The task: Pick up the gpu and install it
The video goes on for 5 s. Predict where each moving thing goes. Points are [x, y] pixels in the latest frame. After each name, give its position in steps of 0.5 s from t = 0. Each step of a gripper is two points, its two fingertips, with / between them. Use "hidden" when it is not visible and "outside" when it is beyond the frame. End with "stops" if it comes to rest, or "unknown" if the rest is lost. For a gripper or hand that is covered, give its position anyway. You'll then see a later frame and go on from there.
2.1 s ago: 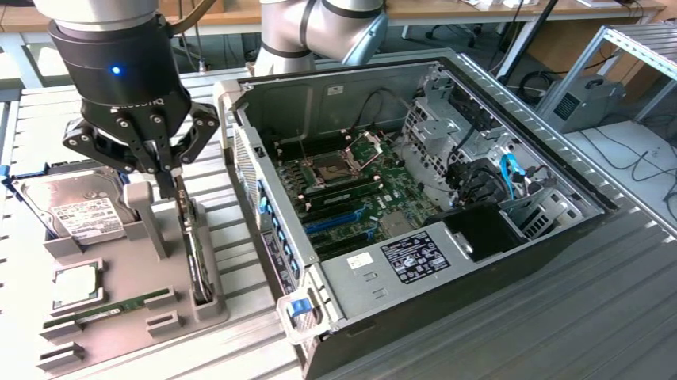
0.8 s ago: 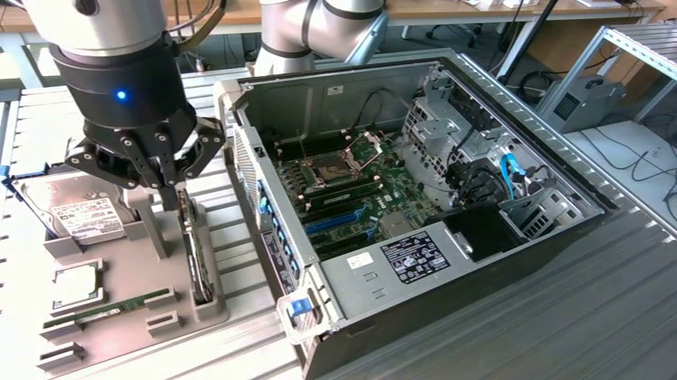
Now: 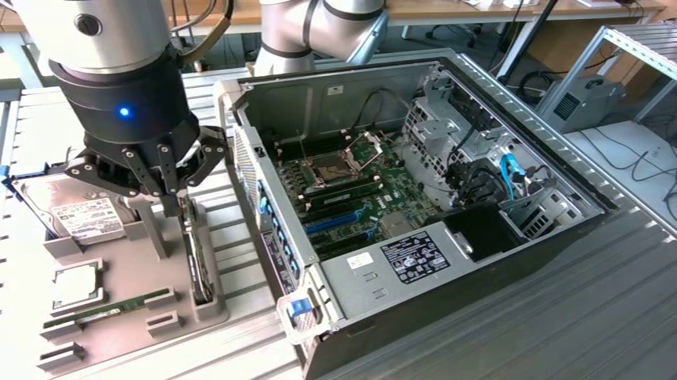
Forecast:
gripper: [177, 212]/[176, 212] [179, 221]/[179, 221] [181, 228]/[180, 228] [181, 228]/[180, 228] [181, 228]/[180, 228] [186, 227]/[175, 229] [199, 223]/[161, 232] stops

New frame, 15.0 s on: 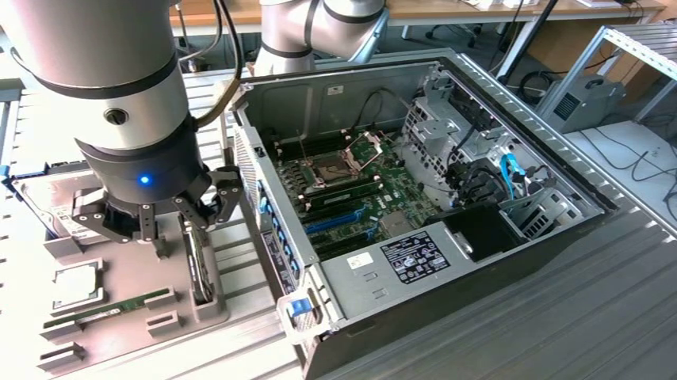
gripper: [205, 241]/[167, 250] [205, 242]/[168, 251] [206, 242]/[168, 251] [206, 243]/[168, 252] [206, 244]/[169, 253] [207, 247]/[170, 255] [208, 251]/[172, 260] [209, 257]/[174, 265] stops

